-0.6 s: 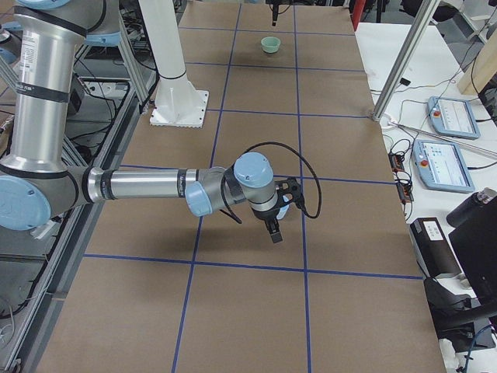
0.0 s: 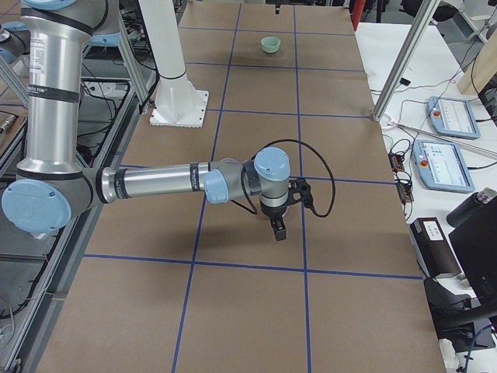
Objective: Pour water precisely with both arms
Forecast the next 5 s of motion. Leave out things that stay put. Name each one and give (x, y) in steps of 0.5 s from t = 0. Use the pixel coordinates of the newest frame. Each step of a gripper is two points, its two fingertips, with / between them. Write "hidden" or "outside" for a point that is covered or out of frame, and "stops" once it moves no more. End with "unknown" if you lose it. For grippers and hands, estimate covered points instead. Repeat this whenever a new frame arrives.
robot's left gripper: (278, 9)/(278, 15) (281, 0)/(280, 7) outside/(278, 2) outside/(277, 1) outside/(276, 1) stops
robot's right gripper: (271, 213)/(279, 237) (267, 218)/(276, 241) (265, 219)/(272, 243) (264, 221)/(271, 245) (263, 225)/(268, 250) (261, 227)/(266, 252) stops

